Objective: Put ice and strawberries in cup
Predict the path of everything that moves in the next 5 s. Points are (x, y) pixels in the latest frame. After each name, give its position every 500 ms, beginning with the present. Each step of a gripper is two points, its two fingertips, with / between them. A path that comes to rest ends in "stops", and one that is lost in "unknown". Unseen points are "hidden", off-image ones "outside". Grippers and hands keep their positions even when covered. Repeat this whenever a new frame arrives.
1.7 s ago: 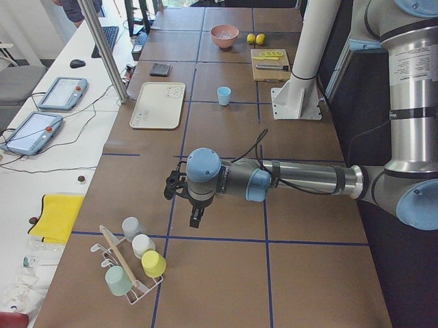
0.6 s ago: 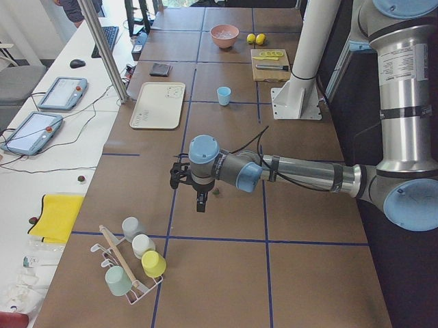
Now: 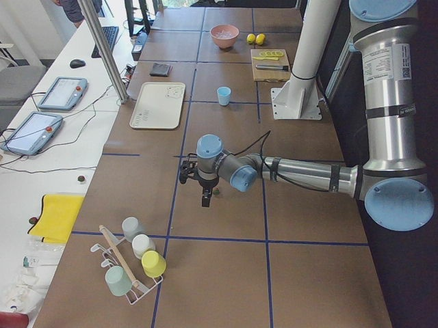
black robot gripper: (205, 206)/(207, 201) (207, 204)/(208, 198) (208, 201)/(210, 196) (210, 200)/(212, 194) (212, 199)/(214, 193) (213, 198)/(215, 192) (215, 191)/(217, 186) (218, 175)/(219, 170) (221, 159)/(222, 155) (222, 134)/(223, 131) (222, 107)/(223, 105)

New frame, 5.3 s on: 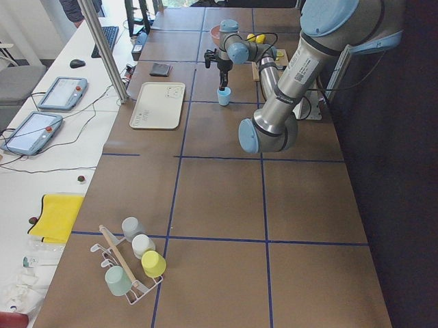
black robot gripper: (222, 90)/(223, 88) (223, 88)/(224, 86) (224, 91)/(225, 88) (223, 102)/(224, 98) (210, 133)/(212, 130) (197, 165)/(200, 161) (193, 203)/(196, 199) (202, 241)/(205, 236) (211, 250)/(212, 243) (211, 252)/(212, 245) (212, 254)/(213, 247)

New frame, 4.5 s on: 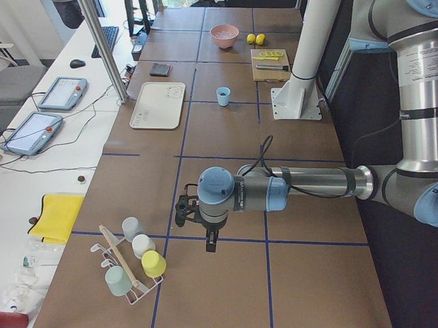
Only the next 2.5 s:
black robot gripper: (211, 251)/(212, 245) (212, 254)/(213, 247) (213, 256)/(214, 250) (215, 259)/(215, 252) stops

